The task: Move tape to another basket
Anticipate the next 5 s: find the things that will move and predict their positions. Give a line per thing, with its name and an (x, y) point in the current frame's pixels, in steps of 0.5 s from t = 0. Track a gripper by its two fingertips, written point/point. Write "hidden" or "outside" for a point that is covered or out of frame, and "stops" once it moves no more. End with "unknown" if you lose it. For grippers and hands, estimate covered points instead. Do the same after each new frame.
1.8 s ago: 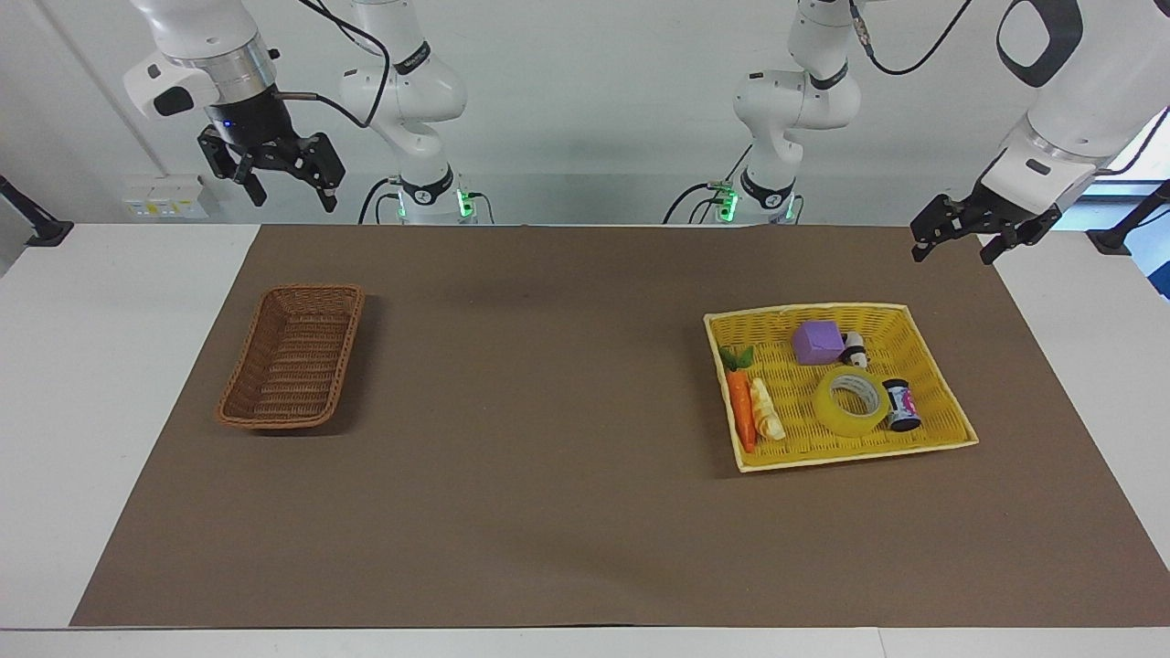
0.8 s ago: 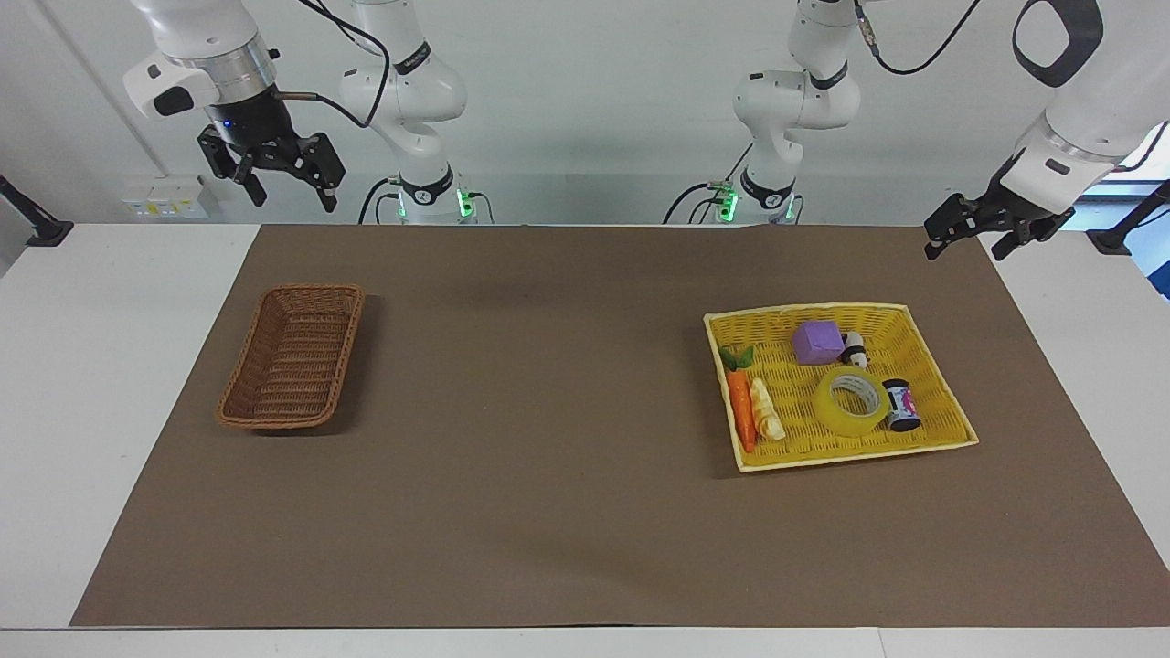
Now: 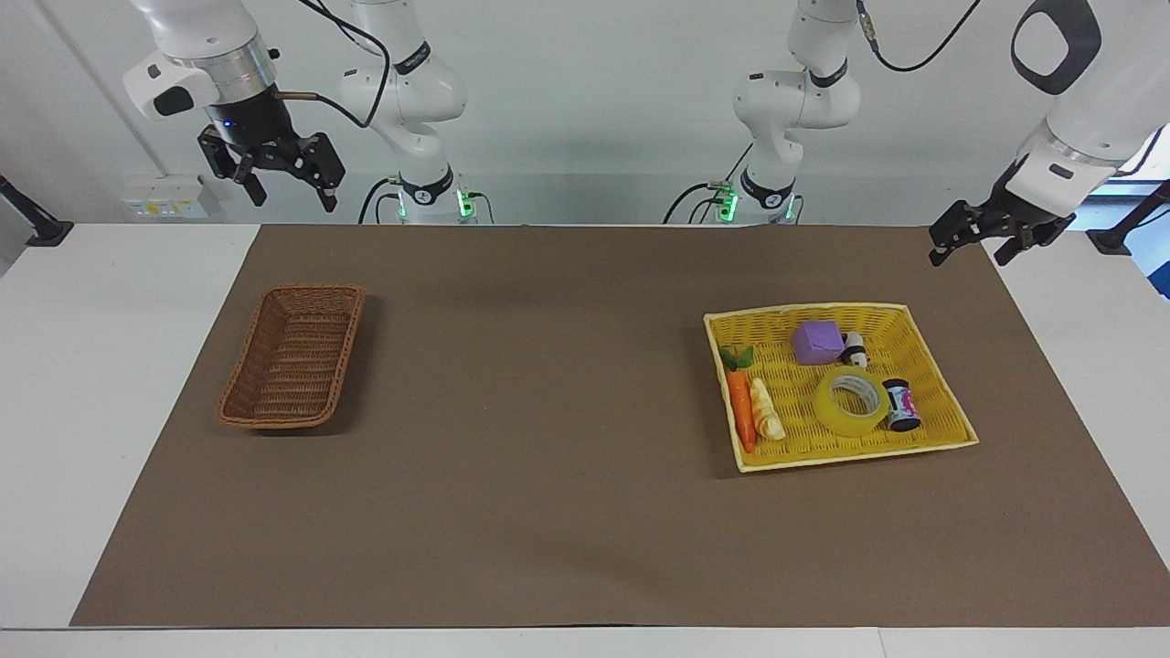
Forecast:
yellow tape roll: (850, 400) (850, 400) (850, 400) (850, 400) (850, 400) (850, 400) (850, 400) (846, 394) (856, 383) (886, 364) (902, 350)
robot's left gripper: (932, 276)/(992, 275) (907, 317)/(962, 316) (871, 362)/(917, 355) (865, 376)/(902, 362) (863, 385)/(895, 372) (860, 388)/(889, 375) (847, 393)/(876, 380) (853, 393)/(864, 388) (863, 384)/(873, 380) (896, 366)/(906, 362) (919, 331)/(930, 327)
robot's right gripper: (264, 201)/(330, 206) (264, 201)/(330, 206) (264, 201)/(330, 206) (264, 201)/(330, 206) (264, 201)/(330, 206) (264, 201)/(330, 206) (264, 201)/(329, 206) (263, 201)/(329, 206) (264, 201)/(330, 206) (276, 212)/(340, 216) (331, 238)/(397, 235)

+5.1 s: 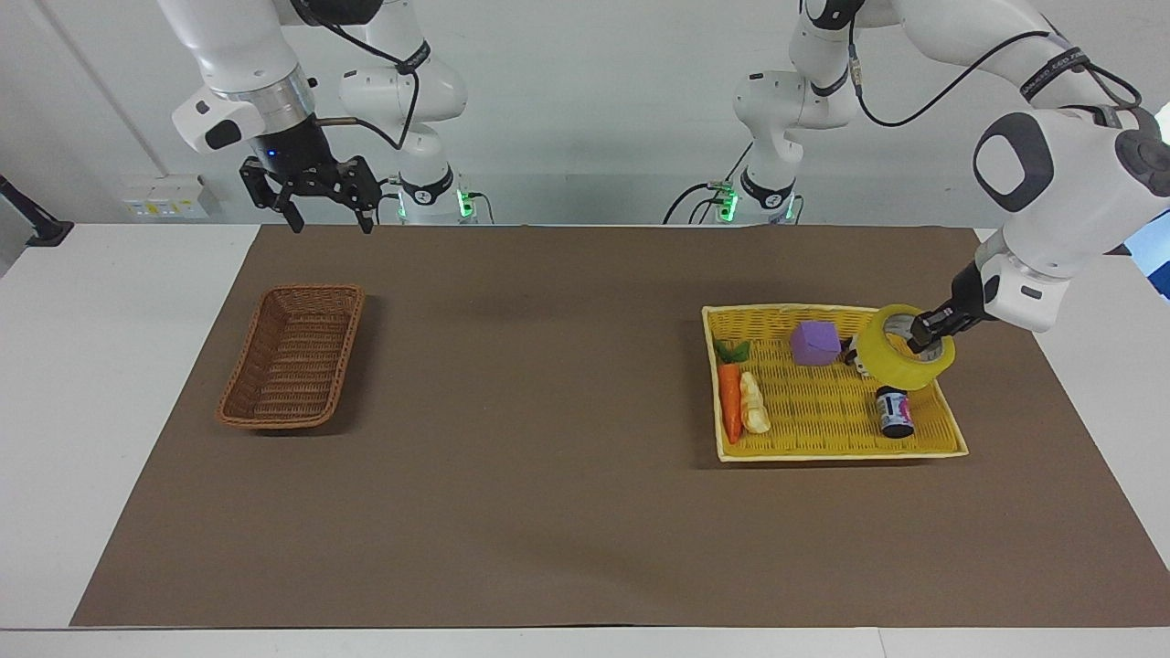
yellow tape roll: (905, 347) (842, 318) (751, 295) (641, 263) (614, 247) (605, 238) (602, 235) (591, 242) (539, 262) (380, 322) (318, 340)
robot's left gripper: (907, 328)/(918, 325) (820, 315)/(833, 315) (723, 289)/(736, 288) (662, 274)/(675, 275) (630, 254)/(642, 256) (620, 243)/(631, 246) (615, 238)/(638, 243) (618, 222)/(668, 235) (699, 251)/(748, 255) (773, 273)/(826, 274) (870, 276)/(927, 278)
robot's right gripper: (333, 242)/(399, 239) (380, 253)/(442, 246) (535, 260)/(592, 248) (564, 240)/(617, 224) (564, 243)/(614, 225) (563, 245)/(607, 229) (587, 240)/(592, 238) (584, 243)/(584, 243) (485, 294)/(485, 294) (336, 342)/(336, 342) (299, 347)/(299, 347)

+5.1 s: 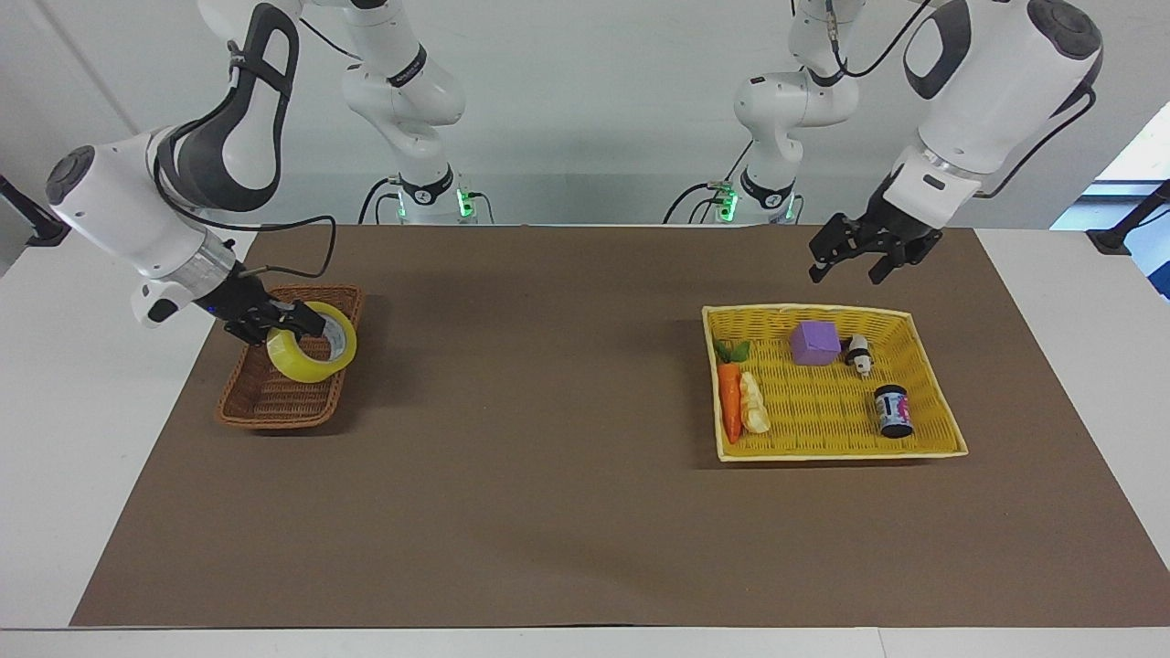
yellow tape roll: (311, 342) (293, 344) (294, 347) (293, 351) (296, 353) (288, 351) stops
robot's left gripper: (883, 273)/(942, 275) (898, 249)/(959, 251) stops
robot's right gripper: (297, 346)/(297, 346) (286, 350)/(286, 350) (289, 353)/(289, 353) (263, 361)/(297, 356) (255, 370)/(306, 369) (231, 320)/(293, 318) (266, 219)/(329, 224) (331, 191)/(393, 199) (280, 182)/(339, 194) (259, 191)/(324, 198) (257, 190)/(322, 197)

